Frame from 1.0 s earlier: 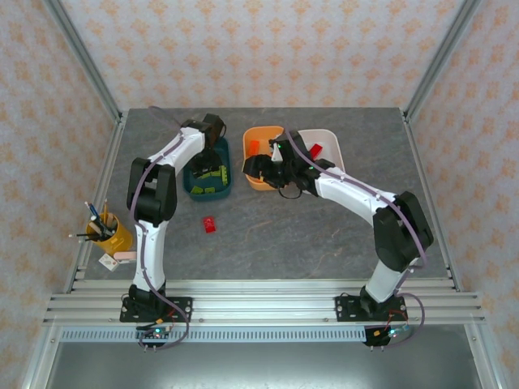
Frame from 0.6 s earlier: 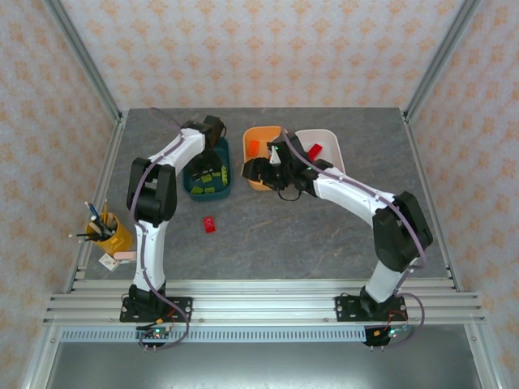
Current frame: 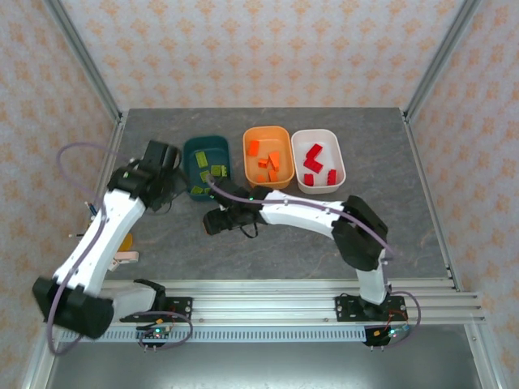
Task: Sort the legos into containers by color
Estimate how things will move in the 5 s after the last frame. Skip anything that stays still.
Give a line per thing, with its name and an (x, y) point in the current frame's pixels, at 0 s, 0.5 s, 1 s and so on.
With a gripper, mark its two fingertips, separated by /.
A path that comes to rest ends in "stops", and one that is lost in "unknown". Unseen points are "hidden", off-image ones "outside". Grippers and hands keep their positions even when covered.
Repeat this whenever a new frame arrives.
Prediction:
robot's left gripper: (162, 197)/(181, 183) (148, 236)/(167, 220) (153, 243)/(172, 227) (199, 218)/(216, 204) (254, 163)/(270, 151) (258, 160)/(273, 148) (256, 153)/(273, 141) (224, 164)/(250, 150) (160, 186)/(193, 179) (143, 188)/(173, 183) (148, 181)/(176, 176)
robot's right gripper: (211, 226)/(231, 219) (199, 228)/(218, 222) (208, 224)/(216, 222) (247, 181)/(256, 181) (301, 149)/(308, 152) (301, 141)/(309, 145) (299, 142)/(311, 147) (324, 149)/(352, 162) (362, 180)/(391, 194) (354, 180)/(382, 188) (359, 175)/(386, 184)

